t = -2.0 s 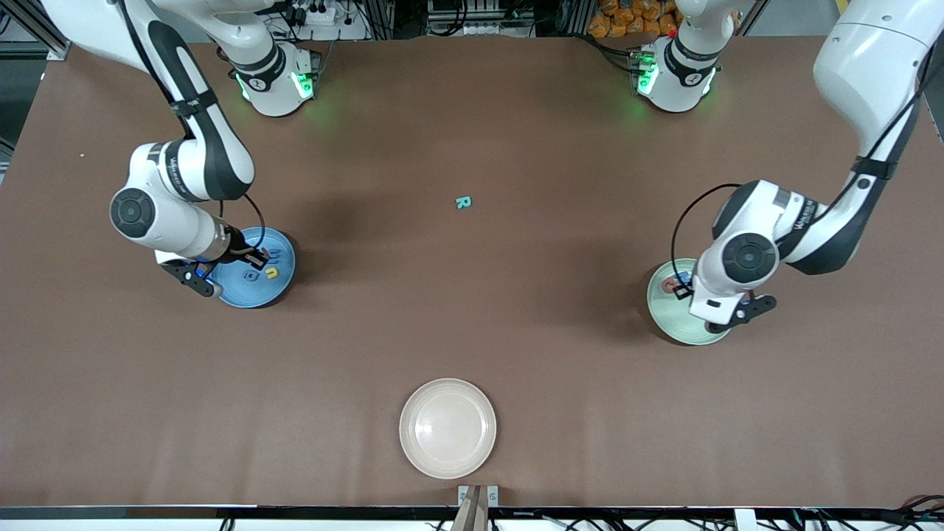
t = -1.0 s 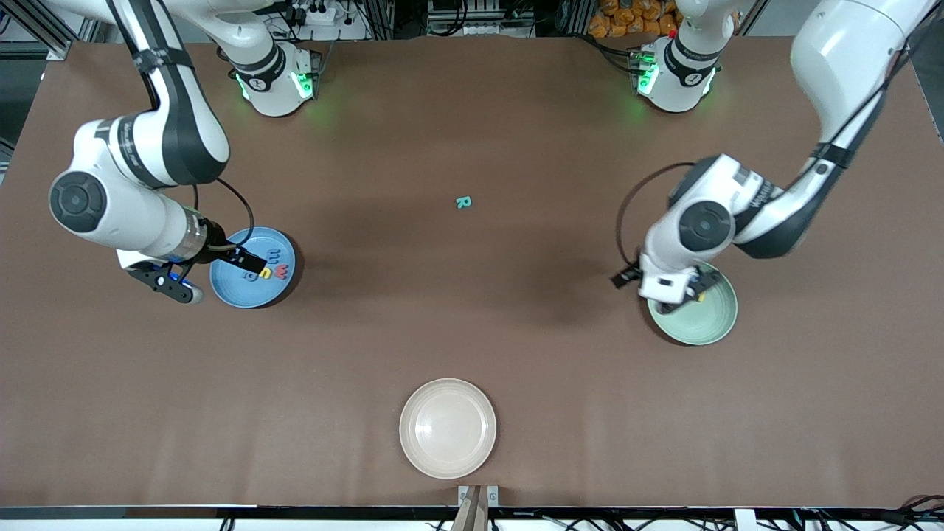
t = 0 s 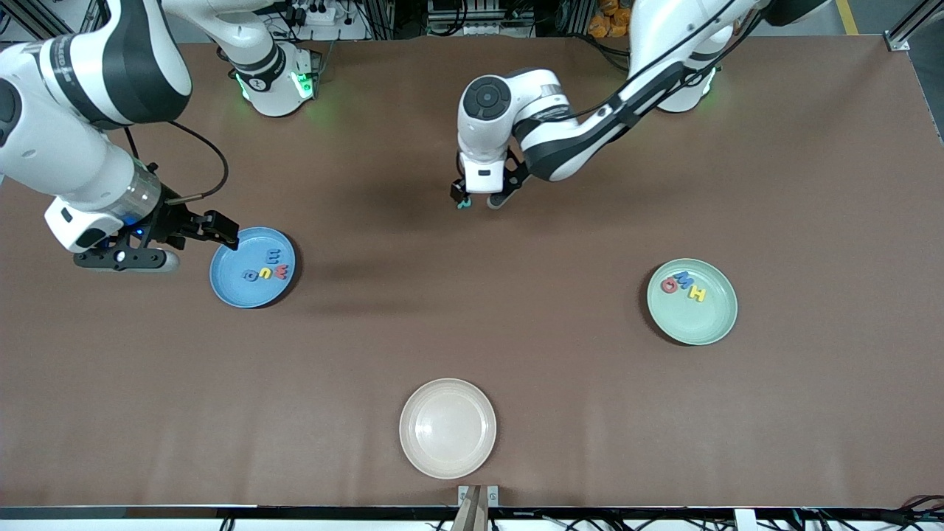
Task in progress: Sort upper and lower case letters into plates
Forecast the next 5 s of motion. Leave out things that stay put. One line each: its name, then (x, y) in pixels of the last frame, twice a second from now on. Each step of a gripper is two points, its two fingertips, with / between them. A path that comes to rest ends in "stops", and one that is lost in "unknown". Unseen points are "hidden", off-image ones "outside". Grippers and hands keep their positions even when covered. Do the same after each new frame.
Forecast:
robot's left gripper: (465, 198)/(492, 171) (449, 207)/(471, 182) (453, 214)/(476, 190) (453, 216)/(476, 193) (453, 212)/(470, 193) (454, 210)/(465, 198) (454, 210)/(465, 199) (473, 221)/(484, 209) (526, 236)/(539, 225) (575, 237)/(590, 227) (645, 249)/(663, 240)
robot's right gripper: (186, 245)/(235, 245) (155, 237)/(209, 235) (131, 227)/(189, 224) (113, 224)/(172, 222) (98, 221)/(157, 221) (85, 219)/(145, 219) (84, 219)/(144, 219) (79, 219)/(139, 219) (68, 220)/(129, 220) (61, 220)/(122, 221) (59, 216)/(122, 215)

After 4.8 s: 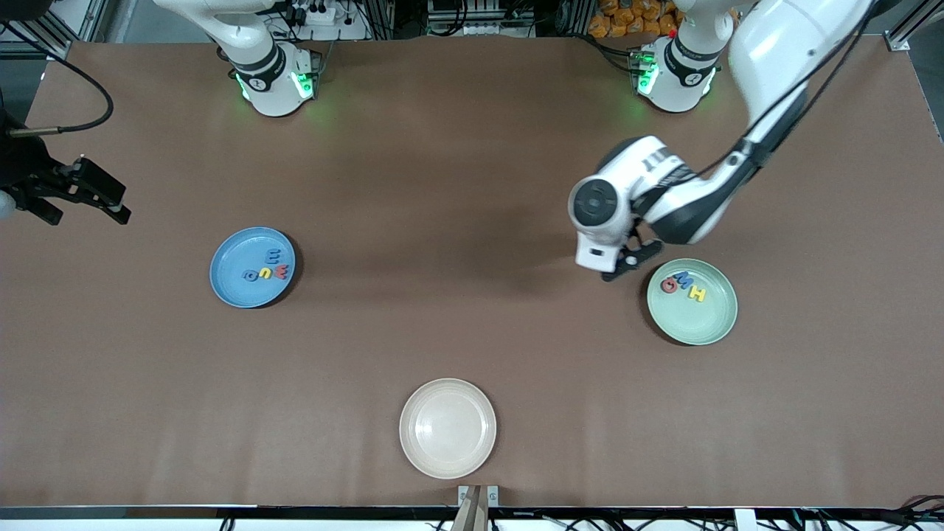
robot's left gripper: (608, 242)/(625, 232) (695, 267)/(714, 260) (714, 284)/(733, 279) (702, 286)/(736, 277) (708, 291)/(750, 281) (770, 298)/(821, 294) (786, 283)/(847, 285) (789, 258)/(853, 271) (800, 243)/(863, 256) (816, 226)/(881, 231) (799, 211)/(861, 217)
robot's right gripper: (63, 220)/(126, 219) (62, 213)/(126, 212) (71, 212)/(135, 210) (73, 212)/(137, 209) (77, 208)/(141, 205) (86, 199)/(147, 197) (96, 199)/(155, 198) (97, 199)/(156, 197) (96, 198)/(155, 196) (92, 195)/(152, 194) (89, 194)/(150, 192)

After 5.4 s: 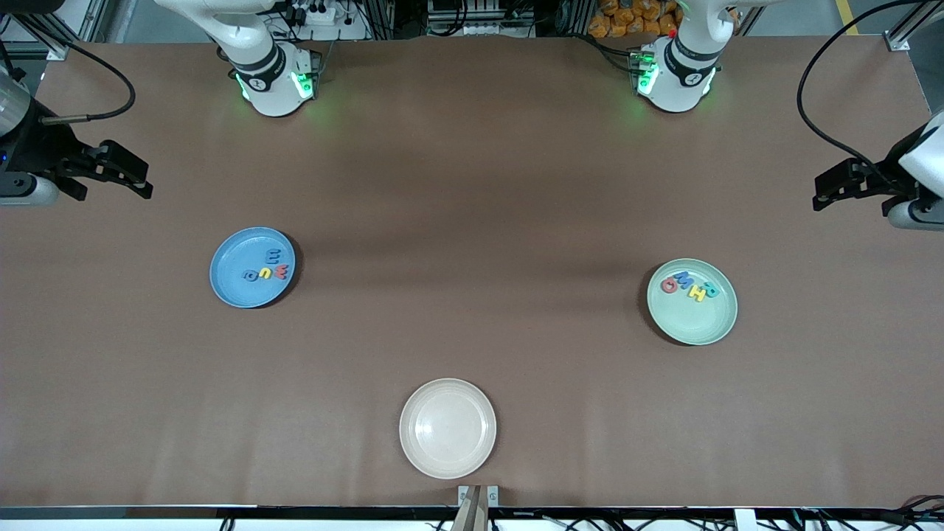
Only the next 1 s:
robot's left gripper: (816, 207)/(880, 211) (828, 206)/(892, 207) (836, 209)/(900, 202)

